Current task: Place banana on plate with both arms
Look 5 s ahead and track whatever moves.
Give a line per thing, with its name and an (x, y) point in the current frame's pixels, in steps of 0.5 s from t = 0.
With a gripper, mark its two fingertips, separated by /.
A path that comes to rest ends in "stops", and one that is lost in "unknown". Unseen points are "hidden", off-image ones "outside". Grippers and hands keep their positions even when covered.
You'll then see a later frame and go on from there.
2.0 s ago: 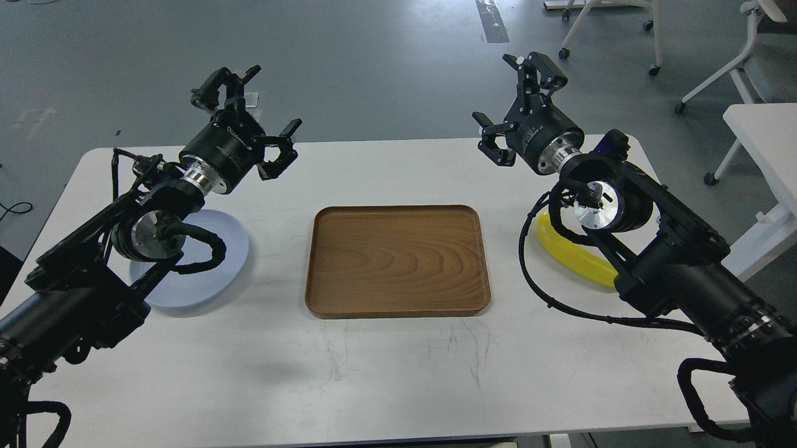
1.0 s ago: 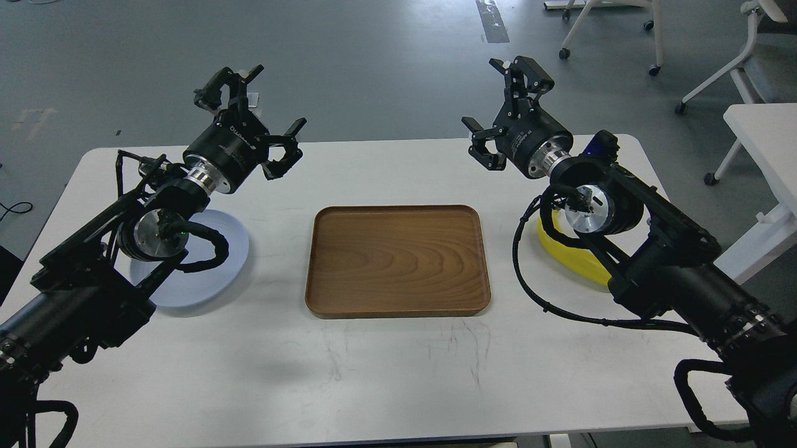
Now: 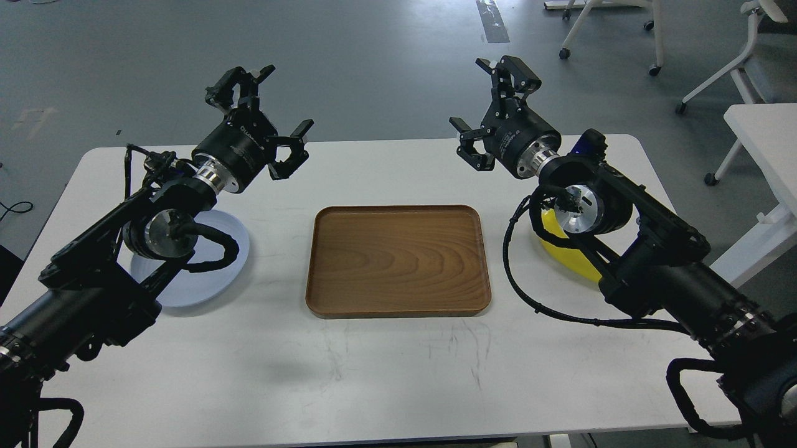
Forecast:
light blue plate: (191, 258) (191, 258) (191, 258) (191, 258) (191, 258) (191, 258) (191, 258) (194, 259) (258, 206) (355, 203) (418, 217)
robot's left gripper: (269, 58)/(307, 108) (302, 47)/(290, 83) (279, 138)/(243, 143) (163, 190)/(117, 192) (153, 235)/(107, 239) (154, 250)/(116, 255) (143, 255)/(143, 255) (143, 247)/(143, 247) (196, 189)/(196, 189) (317, 171)/(317, 171) (378, 182)/(378, 182)
robot's right gripper: (481, 62)/(455, 116) (501, 60)/(474, 114) (534, 48)/(505, 101) (547, 41)/(517, 95) (546, 42)/(516, 96) (547, 43)/(517, 97) (547, 45)/(517, 99) (548, 48)/(518, 101) (555, 38)/(525, 92) (567, 24)/(535, 80) (570, 23)/(538, 79)

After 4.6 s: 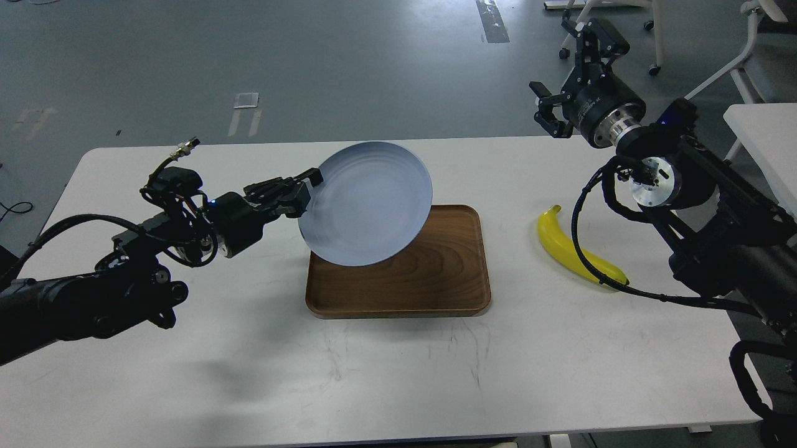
light blue plate: (365, 203) (421, 219) (420, 234) (418, 232) (415, 241) (413, 248) stops
robot's left gripper: (328, 174)/(328, 174) (378, 184)/(378, 184) (382, 198)/(382, 198) (377, 200)/(377, 200) (379, 215)/(355, 209) (373, 201)/(338, 195) (314, 20)/(321, 75) (301, 68)/(327, 125) (249, 51)/(285, 103) (258, 67)/(291, 117) (258, 72)/(292, 121)
robot's right gripper: (567, 23)/(535, 79) (570, 22)/(538, 79) (570, 19)/(537, 76) (578, 16)/(545, 73) (577, 17)/(544, 74) (585, 14)/(552, 72) (594, 6)/(580, 64) (564, 79)/(592, 99) (560, 204)/(597, 190) (567, 241)/(605, 227) (553, 253)/(581, 239)

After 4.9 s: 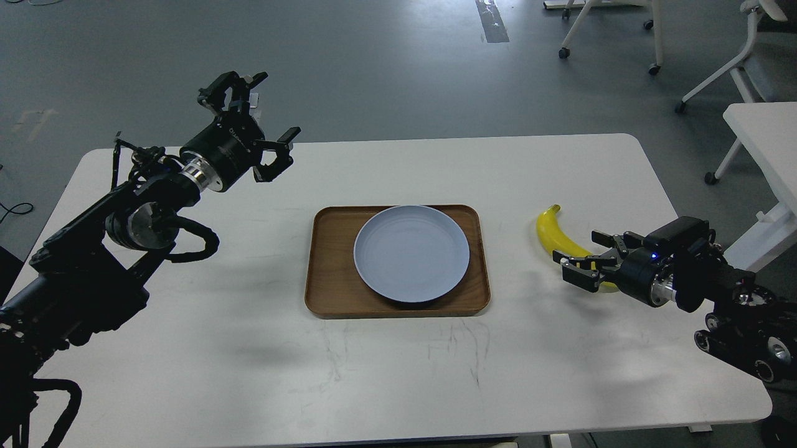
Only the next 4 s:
yellow banana: (575, 254) (573, 254) (553, 238) (487, 238) (429, 238) (399, 247) (386, 255) (388, 260) (389, 261)
robot's left gripper: (259, 71)/(293, 120) (254, 73)/(288, 122) (263, 81)/(294, 130) (257, 79)/(288, 129) (244, 91)/(275, 138) (231, 85)/(264, 133) (235, 86)/(268, 134) (246, 86)/(278, 133) (259, 91)/(292, 138)
robot's right gripper: (556, 256)/(590, 239) (557, 257)/(561, 255) (542, 220)/(542, 220) (440, 227)/(440, 227) (417, 234)/(417, 234) (383, 239)/(408, 231) (408, 215)/(442, 206) (464, 65)/(480, 102) (525, 49)/(500, 104)

